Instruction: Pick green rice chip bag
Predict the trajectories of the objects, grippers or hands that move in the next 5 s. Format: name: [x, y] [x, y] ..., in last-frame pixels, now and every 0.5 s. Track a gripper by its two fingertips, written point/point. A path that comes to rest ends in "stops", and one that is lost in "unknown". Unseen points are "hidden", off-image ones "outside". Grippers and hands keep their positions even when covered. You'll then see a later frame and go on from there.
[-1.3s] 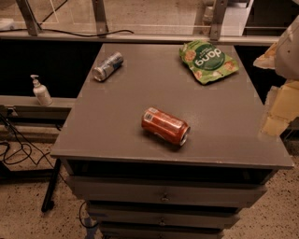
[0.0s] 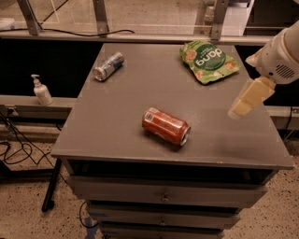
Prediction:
green rice chip bag: [208, 62] [208, 62] [208, 62] [208, 62] [208, 62] [208, 62] [208, 61] [208, 60] [207, 60] [204, 60] [201, 56]
robot gripper: [232, 115]/[246, 60] [224, 93]/[249, 53] [222, 86]/[249, 50] [215, 78]/[246, 50] [209, 70]/[240, 49] [204, 68]/[229, 49] [203, 66]/[219, 51] [204, 64]/[212, 54] [207, 58]/[211, 53] [207, 52]/[209, 49] [205, 46]/[207, 42]

